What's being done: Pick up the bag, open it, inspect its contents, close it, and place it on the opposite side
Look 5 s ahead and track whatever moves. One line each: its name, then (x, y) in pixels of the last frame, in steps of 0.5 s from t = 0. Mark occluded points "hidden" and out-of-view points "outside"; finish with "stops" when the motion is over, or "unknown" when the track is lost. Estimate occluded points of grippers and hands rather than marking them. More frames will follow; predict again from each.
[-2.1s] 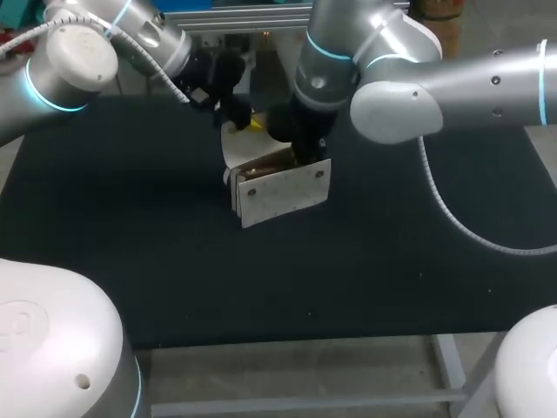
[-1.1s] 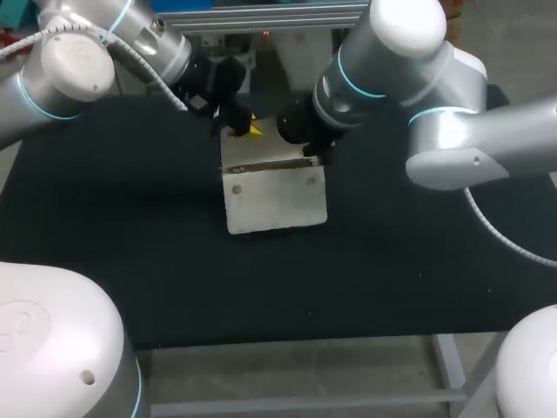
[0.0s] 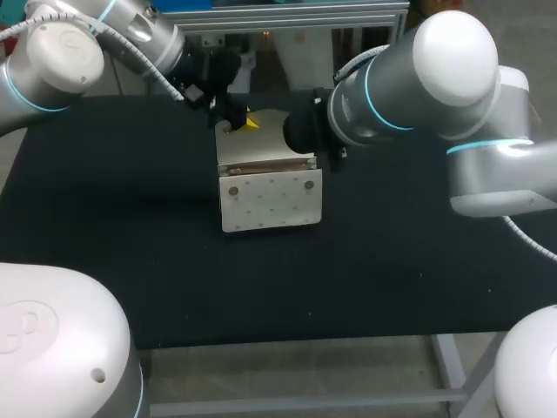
small white handbag: (268, 172) (268, 180) (266, 179) (265, 183) (265, 188) (265, 192) (266, 194) (266, 196) (265, 195) (265, 201) (265, 205)
robot's left gripper: (251, 122) (250, 133) (248, 135) (249, 142) (247, 149) (250, 154) (251, 156) (251, 160) (249, 163) (249, 170) (253, 190)
robot's right gripper: (306, 138) (317, 158) (315, 183) (313, 202) (307, 211) (302, 218) (299, 214) (298, 209) stops

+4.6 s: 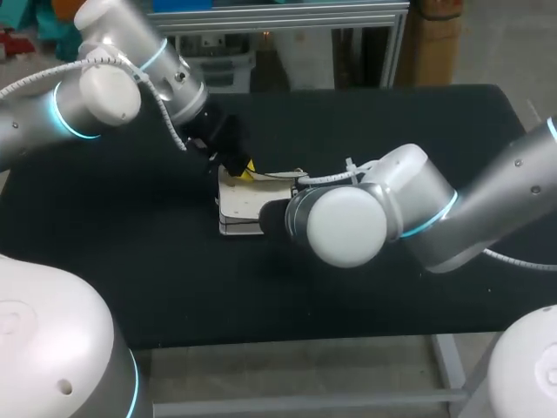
robot's left gripper: (249, 173) (254, 193) (252, 198) (250, 200) (252, 192) (255, 186) (251, 198) (250, 203) (244, 197) (250, 206) (248, 196)

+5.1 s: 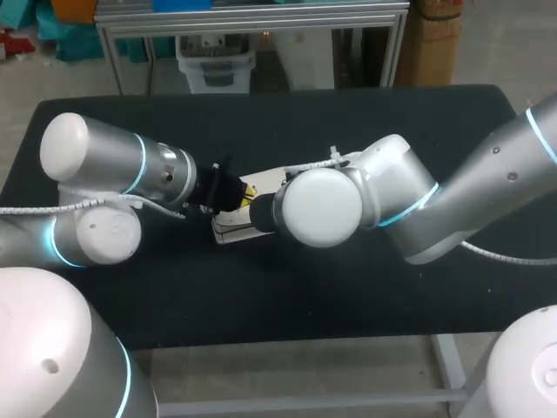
robot's left gripper: (246, 196) (242, 193) (232, 184) (244, 187) (233, 198) (238, 198) (232, 188) (213, 183) (204, 176) (203, 171) (203, 170)
robot's right gripper: (290, 207) (289, 207) (290, 207) (291, 207) (290, 208) (290, 208) (289, 208) (288, 207) (287, 207) (290, 205) (302, 192)

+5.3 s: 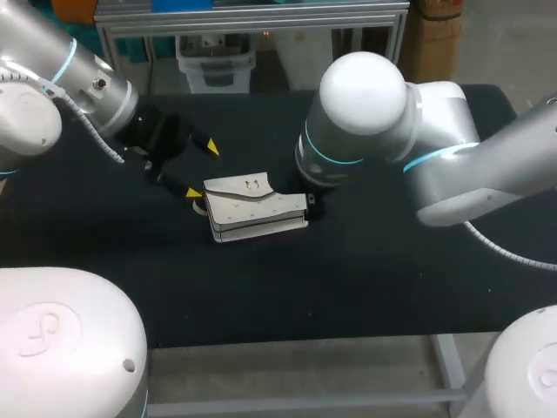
robot's left gripper: (203, 171) (206, 166) (196, 166) (194, 168) (195, 171) (192, 171) (198, 166) (195, 172) (203, 186) (206, 192) (210, 193)
robot's right gripper: (306, 188) (309, 181) (312, 166) (322, 155) (324, 153) (326, 155) (322, 150) (313, 160) (308, 169) (307, 167) (304, 174)

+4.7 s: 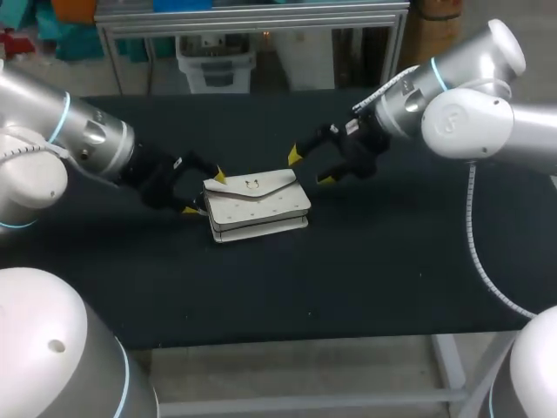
robot's left gripper: (207, 193) (213, 195) (216, 195) (217, 194) (216, 188) (216, 191) (214, 195) (214, 202) (218, 203) (220, 196) (219, 194)
robot's right gripper: (306, 167) (300, 173) (291, 176) (289, 178) (291, 178) (290, 180) (290, 181) (290, 181) (292, 182) stops

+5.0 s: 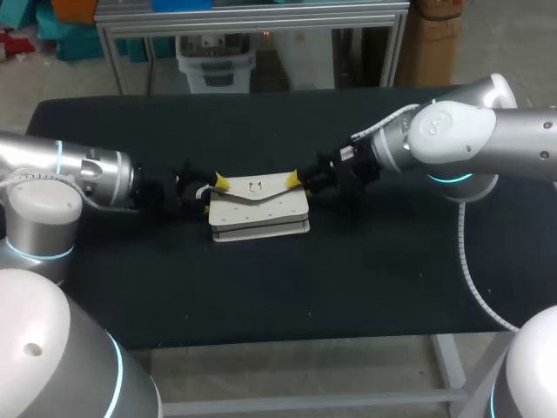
robot's left gripper: (219, 194) (217, 198) (218, 194) (217, 188) (215, 192) (216, 190) (207, 190) (206, 191) (201, 176) (187, 160) (179, 146)
robot's right gripper: (294, 184) (295, 189) (296, 188) (295, 184) (294, 183) (295, 181) (300, 178) (308, 172) (329, 162) (347, 149) (357, 137)

